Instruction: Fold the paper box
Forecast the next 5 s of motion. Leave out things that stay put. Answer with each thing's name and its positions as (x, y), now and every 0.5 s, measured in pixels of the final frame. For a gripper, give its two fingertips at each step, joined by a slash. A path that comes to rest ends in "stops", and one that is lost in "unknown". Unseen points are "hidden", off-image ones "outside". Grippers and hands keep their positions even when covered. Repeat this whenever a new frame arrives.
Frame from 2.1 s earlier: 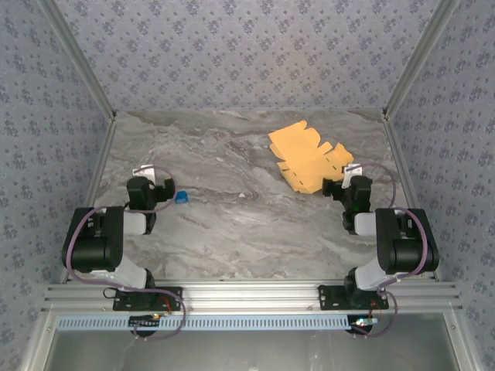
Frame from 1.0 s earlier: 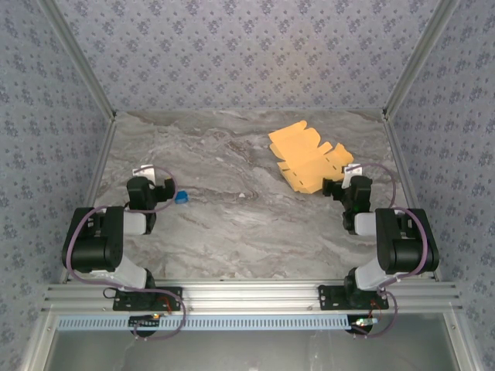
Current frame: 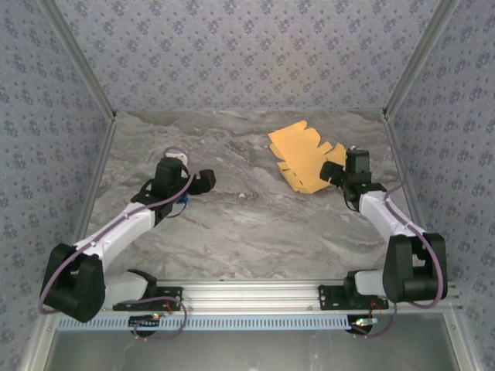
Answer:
yellow paper box: (309, 158) (309, 158) (309, 158) (306, 156) (302, 155) (264, 151) (259, 167) (255, 183) stops
robot's left gripper: (187, 178)/(210, 174) (196, 181)/(219, 180) (194, 182)/(217, 180) (193, 181)/(216, 180) (183, 174)/(208, 173) (205, 129)/(228, 141) (223, 130)/(238, 154) (237, 146)/(242, 158) (241, 162)/(241, 162) (237, 162)/(237, 162) (237, 162)/(237, 162)
robot's right gripper: (328, 169)/(351, 177) (331, 177)/(344, 186) (331, 174)/(340, 183) (329, 175)/(333, 180) (333, 161)/(334, 161) (296, 139)/(296, 139) (279, 149)/(279, 149) (277, 163)/(277, 163) (278, 163)/(279, 160) (279, 163)/(283, 153) (279, 160)/(281, 153)

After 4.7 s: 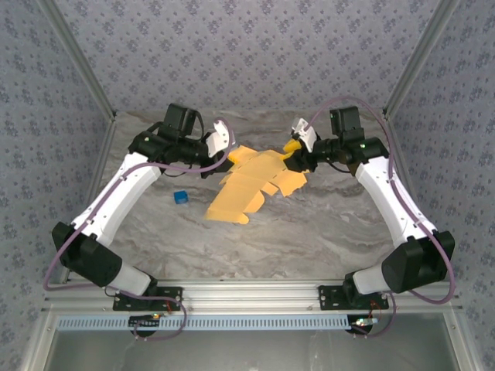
robot's left gripper: (237, 162)/(237, 163) (236, 161)/(236, 162) (234, 158)/(234, 159) (235, 157)/(235, 157) (239, 155)/(239, 155) (240, 153)/(240, 153) (238, 152)/(238, 153) (237, 154)/(238, 154) (228, 148)/(232, 150) (215, 154)/(225, 158) (214, 167)/(226, 174)
robot's right gripper: (280, 160)/(285, 150) (278, 158)/(279, 155) (278, 157)/(278, 157) (278, 154)/(279, 154) (281, 154)/(281, 154) (282, 152)/(282, 152) (280, 152)/(280, 151) (280, 154)/(280, 154) (287, 166)/(287, 166) (284, 168)/(284, 168) (285, 169)/(285, 169)

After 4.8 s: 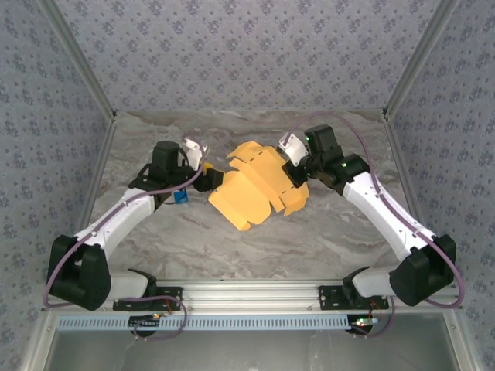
yellow paper box: (259, 185) (259, 192) (260, 196) (261, 196) (261, 196) (260, 196) (258, 196) (254, 197) stops
robot's left gripper: (212, 167)/(224, 174) (211, 172)/(223, 176) (245, 199)/(254, 203) (265, 196)/(268, 196) (264, 196)/(266, 197) (262, 198)/(264, 198) (261, 196)/(262, 196) (259, 193)/(260, 193) (257, 192)/(260, 192) (254, 193)/(258, 192) (246, 197)/(252, 196)
robot's right gripper: (285, 166)/(285, 166) (285, 172)/(285, 172) (282, 174)/(283, 174) (285, 176)/(285, 175) (284, 175)/(285, 175) (284, 176)/(284, 176) (280, 174)/(280, 174) (269, 175)/(269, 175) (264, 177)/(265, 177) (262, 176)/(262, 176) (266, 171)/(266, 170)

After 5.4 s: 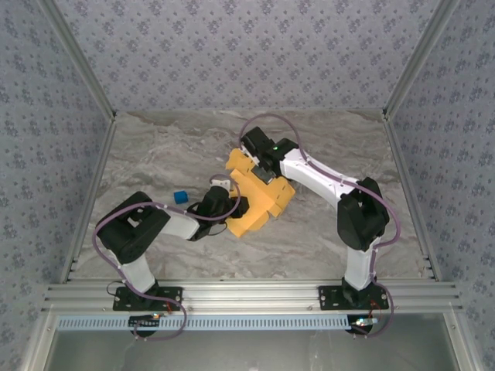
robot's left gripper: (241, 201)/(247, 201) (241, 203)/(246, 202) (243, 201)/(247, 200) (235, 200)/(243, 198) (209, 189)/(220, 186) (212, 181)/(222, 180) (226, 180)/(237, 185) (228, 172)/(239, 179) (235, 171)/(243, 176) (236, 175)/(244, 181) (226, 161)/(238, 168)

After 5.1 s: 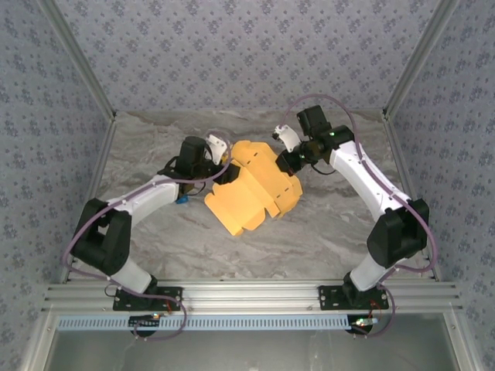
yellow paper box: (253, 185) (252, 186) (251, 185) (251, 181) (249, 189) (254, 185) (253, 186) (248, 189) (248, 192) (251, 193) (263, 192)
robot's left gripper: (226, 160)/(239, 168) (235, 164)/(244, 170) (238, 172)/(245, 177) (239, 173)/(247, 178) (229, 172)/(238, 179) (224, 168)/(234, 175) (243, 174)/(251, 182) (235, 153)/(244, 159) (247, 156)/(252, 162) (252, 162)/(257, 168) (229, 170)/(238, 177)

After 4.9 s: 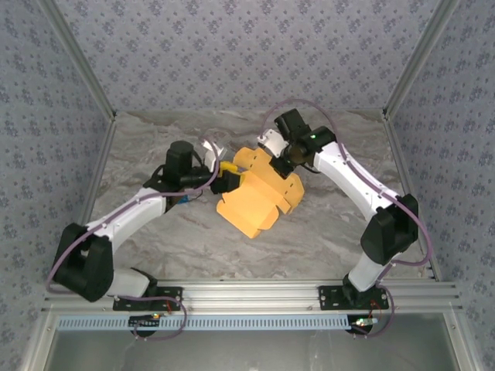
yellow paper box: (261, 191) (270, 197) (269, 197) (271, 196) (273, 193) (274, 193) (276, 193) (277, 195) (277, 198) stops
robot's left gripper: (237, 169)/(244, 176) (191, 167)/(205, 167) (195, 171)/(208, 169) (214, 173)/(224, 174) (225, 177)/(234, 178) (233, 177)/(241, 180) (240, 178)/(247, 183) (244, 175)/(250, 180) (247, 172)/(252, 176) (251, 167)/(255, 171) (244, 167)/(250, 172)

